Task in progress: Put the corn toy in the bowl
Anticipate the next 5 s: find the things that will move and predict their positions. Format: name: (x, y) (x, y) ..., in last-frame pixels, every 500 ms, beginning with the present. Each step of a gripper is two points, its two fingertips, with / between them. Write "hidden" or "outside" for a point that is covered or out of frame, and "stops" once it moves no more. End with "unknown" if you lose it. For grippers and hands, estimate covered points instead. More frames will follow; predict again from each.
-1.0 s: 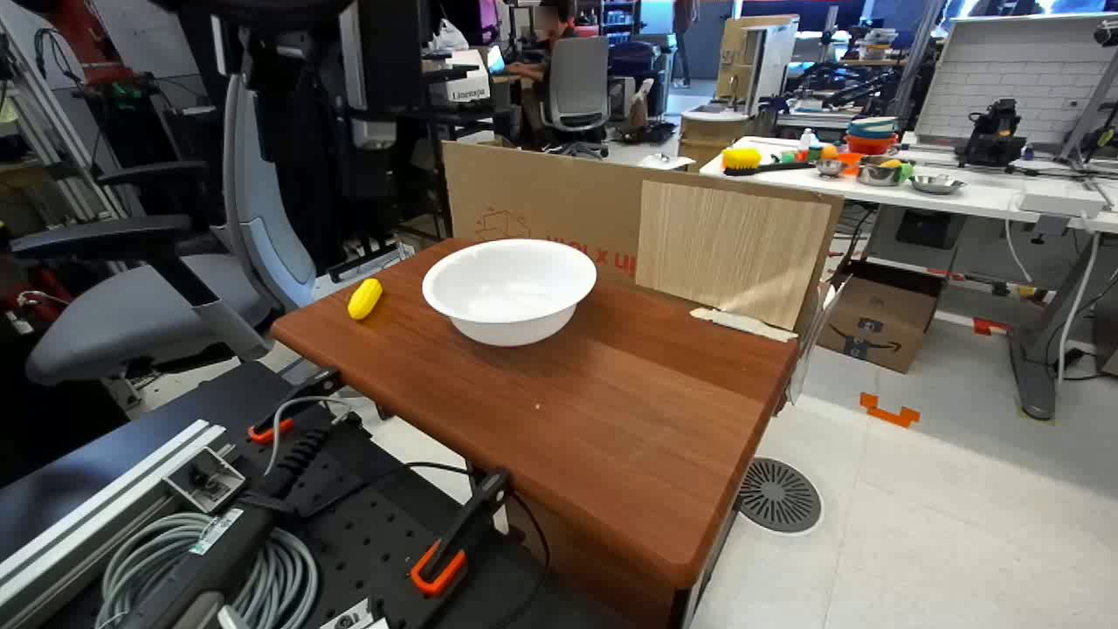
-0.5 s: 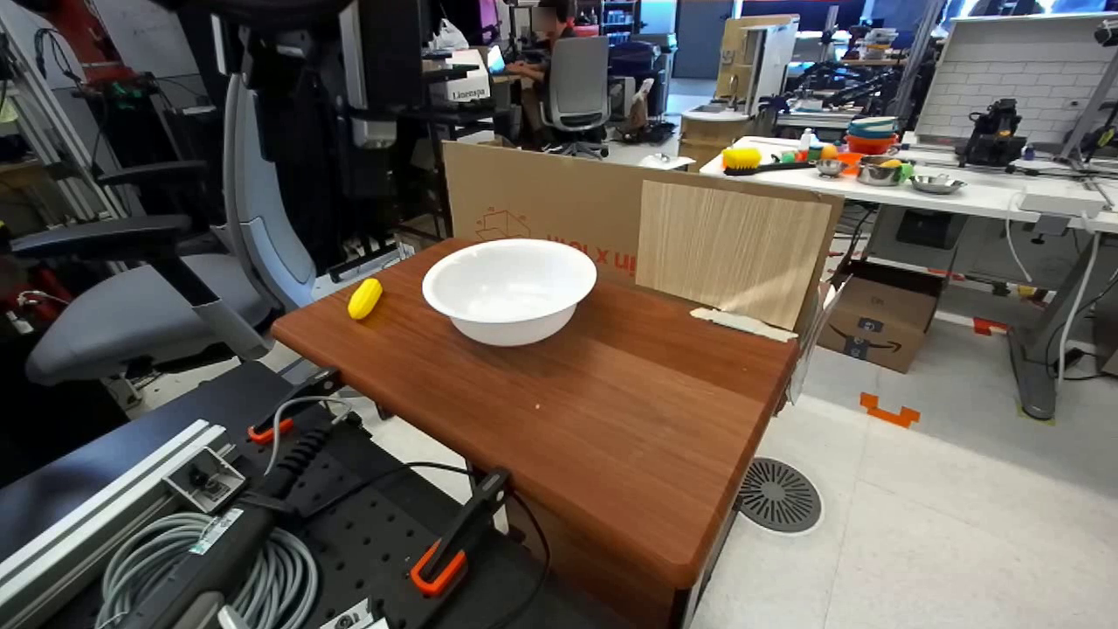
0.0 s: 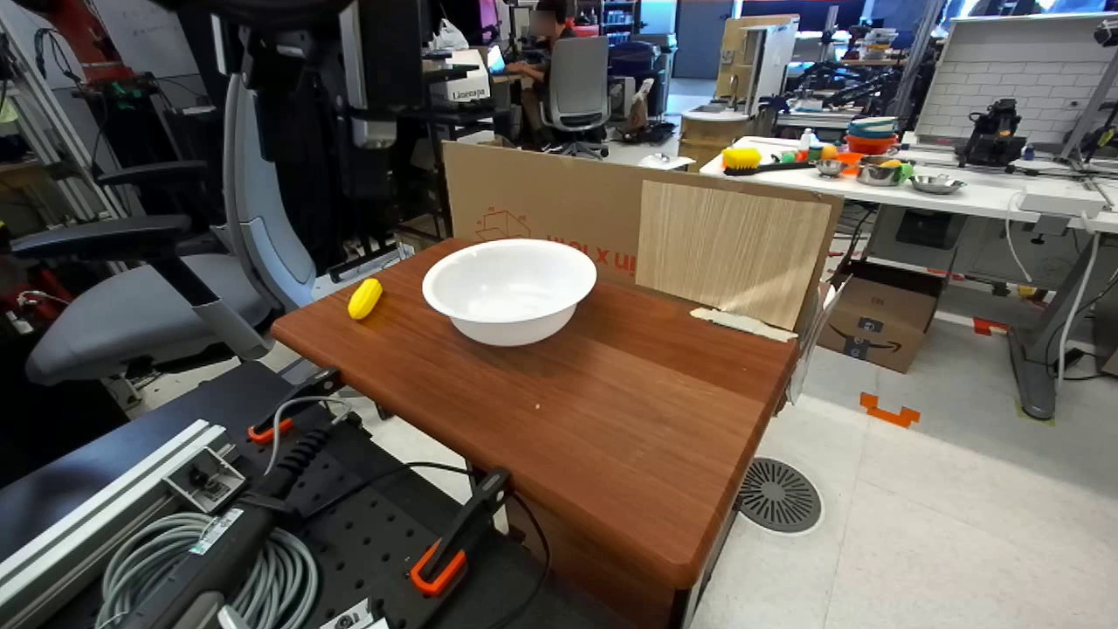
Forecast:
yellow corn toy: (365, 299) (365, 299) (365, 299) (365, 299) (365, 299) (365, 299) (364, 299) (362, 299) (377, 284) (435, 223) (466, 126)
gripper: (365, 193)/(287, 162) (411, 176)/(316, 153) (418, 188)/(335, 178) (407, 229)/(335, 229) (416, 260)/(350, 268) (406, 264)/(345, 275) (399, 282)/(338, 292) (387, 295)/(342, 302) (383, 297)/(364, 299) (447, 234)/(428, 234) (480, 124)/(459, 124)

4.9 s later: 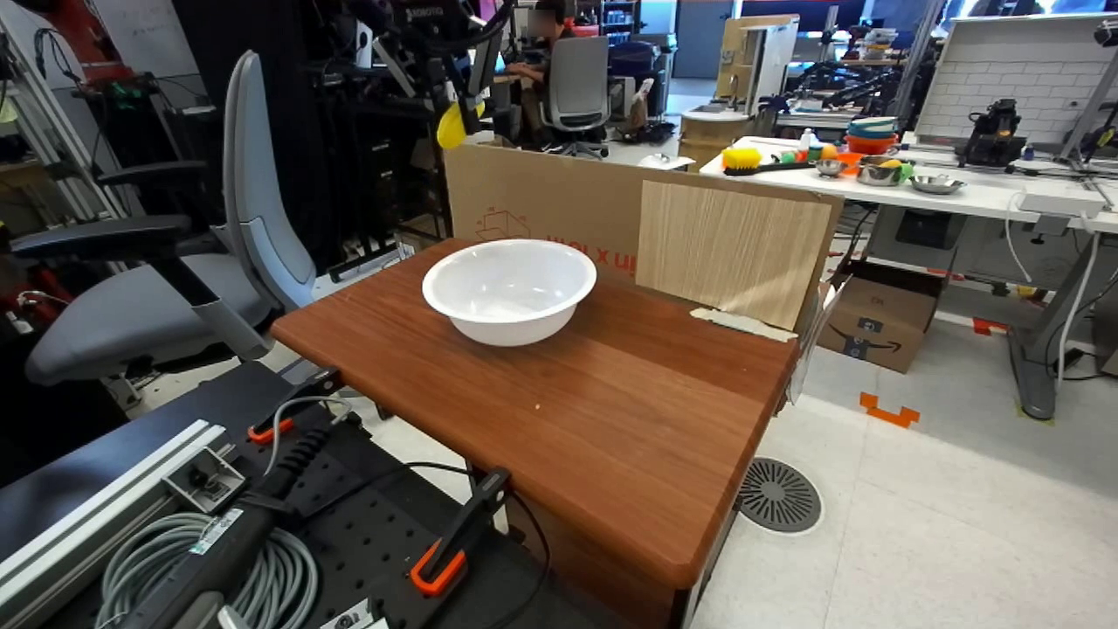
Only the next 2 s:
yellow corn toy: (459, 121) (510, 160) (520, 213) (511, 267) (496, 308)
gripper: (474, 130)/(453, 130) (524, 165)/(503, 163) (535, 239)/(516, 234) (536, 257)/(505, 248) (546, 210)/(487, 197)

